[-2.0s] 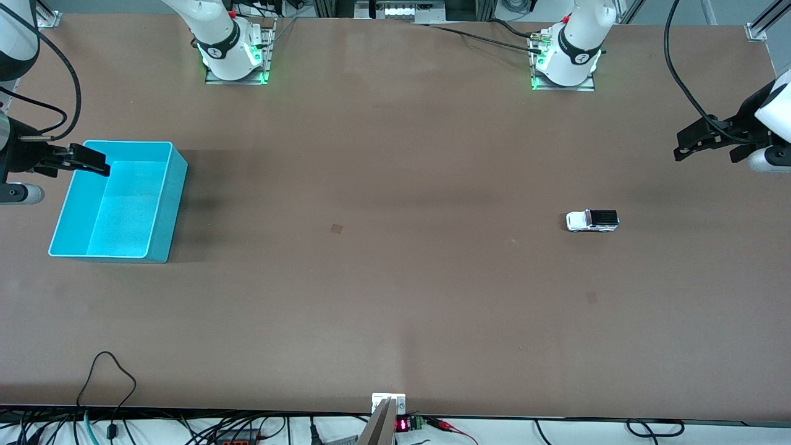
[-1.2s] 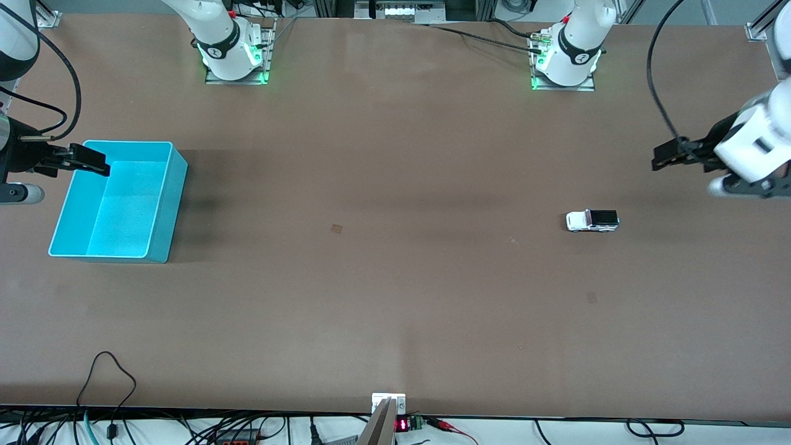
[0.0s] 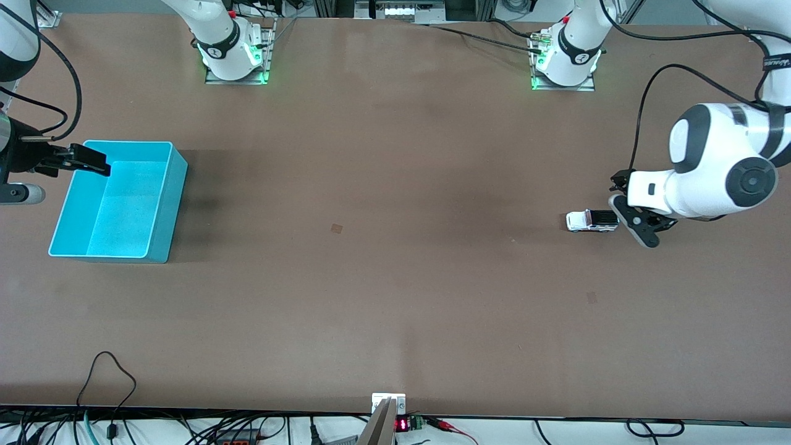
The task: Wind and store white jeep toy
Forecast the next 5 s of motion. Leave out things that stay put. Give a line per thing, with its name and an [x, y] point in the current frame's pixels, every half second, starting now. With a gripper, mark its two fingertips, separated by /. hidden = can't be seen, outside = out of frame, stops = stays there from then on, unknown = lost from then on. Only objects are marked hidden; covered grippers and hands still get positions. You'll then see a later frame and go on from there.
robot's left gripper: [615, 190]/[638, 219] [614, 200]/[623, 233] [604, 199]/[607, 231] [611, 200]/[614, 232] [606, 203]/[609, 234] [600, 199]/[602, 230] [599, 200]/[601, 231] [600, 199]/[602, 230] [598, 200]/[600, 229] [597, 208]/[598, 224] [596, 209]/[596, 226]

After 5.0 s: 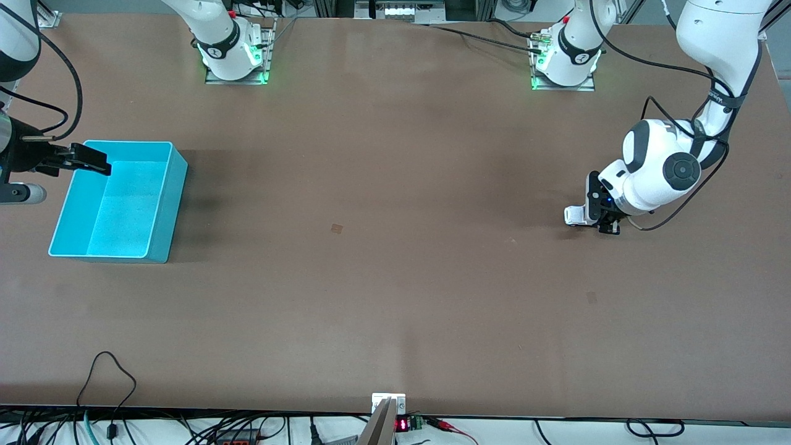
white toy jeep: [591, 216] [590, 216] [592, 216] [594, 216] [600, 216] [610, 215] [621, 215] [634, 214] [643, 213] stops
robot's left gripper: [596, 209]/[596, 226] [595, 210]/[595, 226] [595, 210]/[596, 226] [597, 210]/[598, 226] [605, 210]/[606, 226] [615, 209]/[617, 225] [626, 208]/[628, 224] [638, 207]/[641, 222] [646, 206]/[649, 221] stops

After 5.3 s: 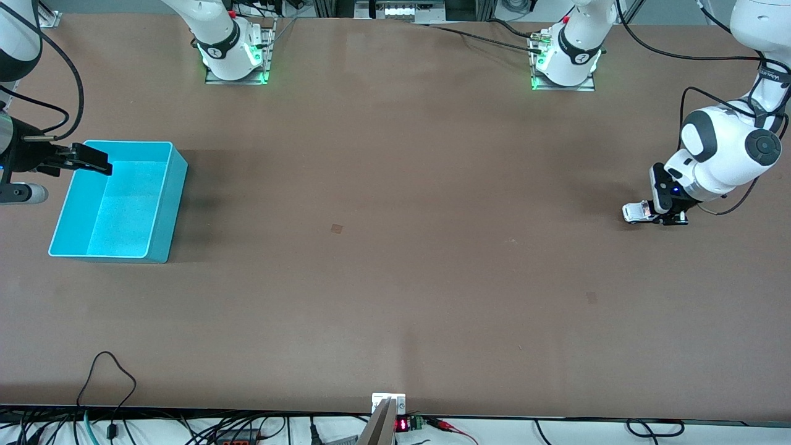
white toy jeep: [649, 211] [646, 211] [623, 211] [578, 211] [527, 210] [469, 210] [409, 209] [355, 209] [328, 208] [315, 208] [315, 208]
robot's left gripper: [653, 205]/[656, 221] [648, 198]/[651, 226] [657, 198]/[660, 227] [644, 205]/[642, 235] [618, 205]/[617, 237] [599, 200]/[608, 234] [601, 200]/[629, 227] [615, 215]/[655, 229] [643, 224]/[686, 227] [667, 206]/[714, 205] [671, 199]/[719, 199]

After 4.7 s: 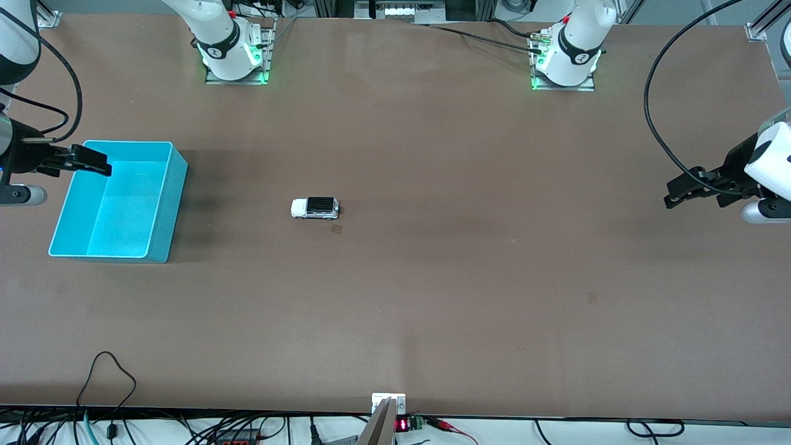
robot's left gripper: [671, 204]/[718, 203] [669, 189]/[717, 189] [675, 179]/[724, 179] [674, 174]/[723, 174] [673, 174]/[721, 174] [672, 174]/[721, 174] [682, 177]/[730, 176] [681, 180]/[729, 179] [675, 175]/[723, 176] stops
robot's right gripper: [61, 172]/[109, 172] [75, 174]/[120, 173] [121, 167]/[163, 161] [144, 158]/[184, 156] [169, 154]/[207, 166] [219, 163]/[243, 192] [257, 170]/[264, 205] [271, 176]/[270, 211] [283, 178]/[282, 212] [299, 179]/[301, 212] [305, 187]/[307, 219]

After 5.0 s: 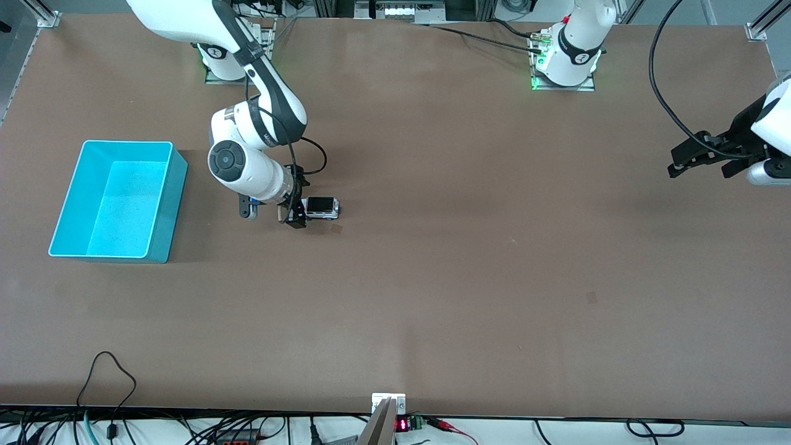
white toy jeep: [315, 208] [315, 208] [315, 208] [315, 208] [316, 209] [311, 212] [303, 215] [246, 209] [153, 190] [98, 184] [93, 194]
robot's right gripper: [305, 187]/[307, 219] [313, 188]/[316, 219] [316, 192]/[319, 222] [317, 192]/[320, 223] [319, 197]/[320, 221] [320, 202]/[321, 218] [311, 204]/[314, 221] [246, 199]/[254, 216] [147, 178]/[161, 190] [84, 171]/[103, 176] [81, 188]/[100, 190]

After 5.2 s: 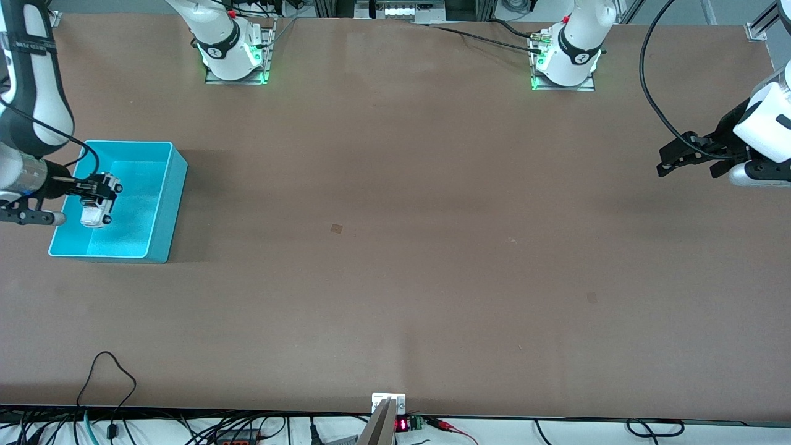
white toy jeep: [100, 200] [112, 207] [121, 213] [128, 216] [130, 218] [133, 215] [137, 214] stops
robot's right gripper: [91, 194]/[111, 196] [103, 202]/[122, 203] [113, 206]/[130, 207] [121, 210]/[138, 211] [122, 211]/[139, 211] [125, 210]/[142, 210] [127, 207]/[144, 207] [130, 205]/[147, 206] [126, 205]/[150, 206] [119, 208]/[151, 208] [94, 203]/[129, 204]

